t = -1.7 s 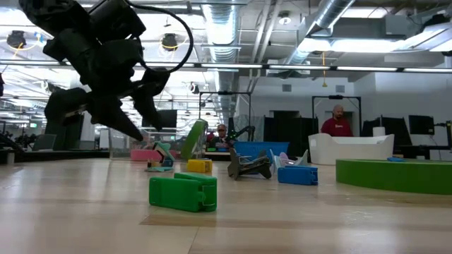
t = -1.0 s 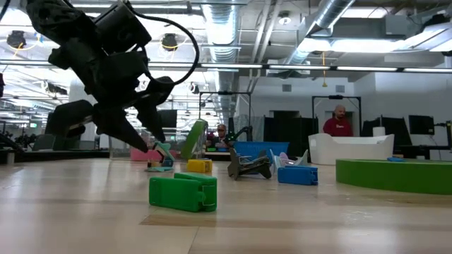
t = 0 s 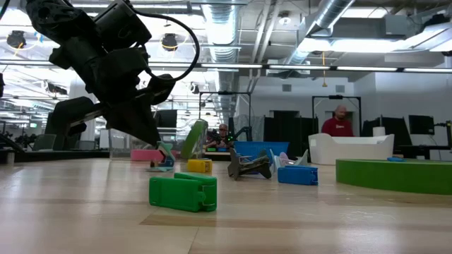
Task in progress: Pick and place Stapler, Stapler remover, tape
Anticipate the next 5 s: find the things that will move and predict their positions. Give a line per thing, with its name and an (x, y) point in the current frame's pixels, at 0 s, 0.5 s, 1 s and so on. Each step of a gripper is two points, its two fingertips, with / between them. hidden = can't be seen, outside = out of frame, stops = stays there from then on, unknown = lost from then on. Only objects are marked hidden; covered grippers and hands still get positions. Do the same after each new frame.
mint green staple remover: (162, 157) (161, 159) (160, 161) (159, 162) (159, 162) (159, 162) (159, 162) (158, 162) (164, 141) (175, 108) (184, 81)
robot's left gripper: (157, 143)/(157, 143) (159, 142)/(158, 142) (176, 124)/(176, 124) (184, 117)/(183, 117) (190, 112)/(179, 111) (181, 142)/(170, 142) (175, 151)/(166, 152) (172, 152)/(168, 153) (168, 154)/(168, 154) (182, 108)/(182, 108) (185, 57)/(185, 57)

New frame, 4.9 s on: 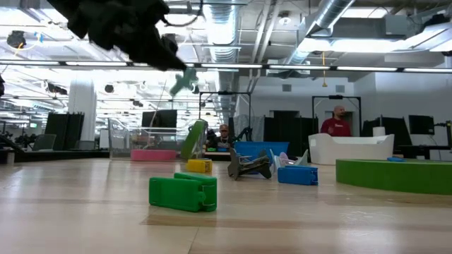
robot's left gripper: (186, 66)/(186, 66) (189, 9)/(189, 9) outside outside outside outside outside outside outside outside outside

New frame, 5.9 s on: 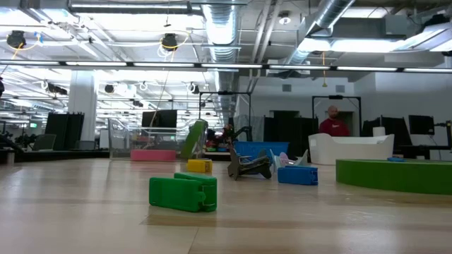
mint green staple remover: hidden hidden (279, 47) (304, 71) (335, 96) (353, 107) (357, 107) (356, 107) hidden hidden hidden
robot's right gripper: outside (267, 8)/(267, 8) (279, 35)/(279, 35) (310, 68)/(310, 68) (341, 89)/(341, 89) (356, 101)/(356, 101) (360, 99)/(360, 99) (361, 97)/(361, 97) (357, 115)/(357, 115) (361, 128)/(361, 128) (357, 128)/(365, 127)

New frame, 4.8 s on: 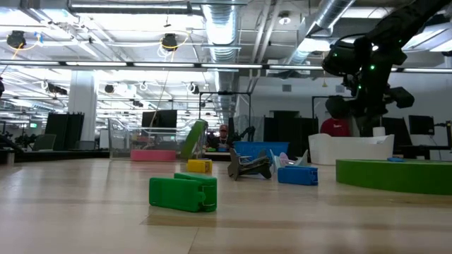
light pink staple remover: (287, 160) (287, 160) (287, 160) (287, 160) (287, 160) (287, 160) (287, 160) (287, 161) (287, 162) (286, 155) (285, 137)
robot's right gripper: (359, 128)/(363, 128) (345, 118)/(359, 117) (328, 95)/(342, 96) (308, 79)/(315, 85) (293, 90)/(299, 96) (284, 137)/(290, 141) (279, 157)/(284, 160) (278, 157)/(282, 159) (280, 159)/(281, 159) (280, 158)/(280, 158) (268, 136)/(268, 136)

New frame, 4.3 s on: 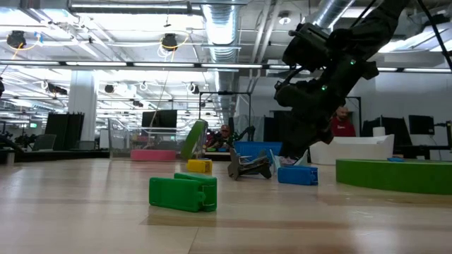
light pink staple remover: (287, 162) (286, 144) (285, 126) (320, 119) (335, 116) (335, 123) (334, 134) hidden hidden hidden hidden
robot's right gripper: (281, 159)/(281, 159) (272, 147)/(273, 147) (279, 120)/(279, 120) (318, 113)/(318, 113) (339, 107)/(339, 107) (336, 118)/(336, 118) (332, 129)/(333, 129) (324, 122)/(334, 122) (296, 100)/(305, 104) (303, 86)/(301, 93) (309, 66)/(301, 74)

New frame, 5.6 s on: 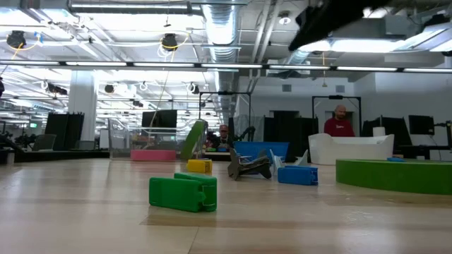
pale blue staple remover: (290, 163) (290, 163) (290, 163) (292, 163) (291, 162) (291, 147) (292, 112) (305, 94) (329, 101) (339, 108) (344, 118)
robot's right gripper: (302, 44)/(290, 51) (322, 125)/(296, 121) (318, 162)/(297, 155) (305, 160)/(300, 159) (301, 159)/(301, 159) (289, 144)/(289, 144) (284, 101)/(284, 101) (305, 84)/(305, 84) (332, 96)/(332, 96) (341, 104)/(341, 104) (347, 122)/(347, 122)

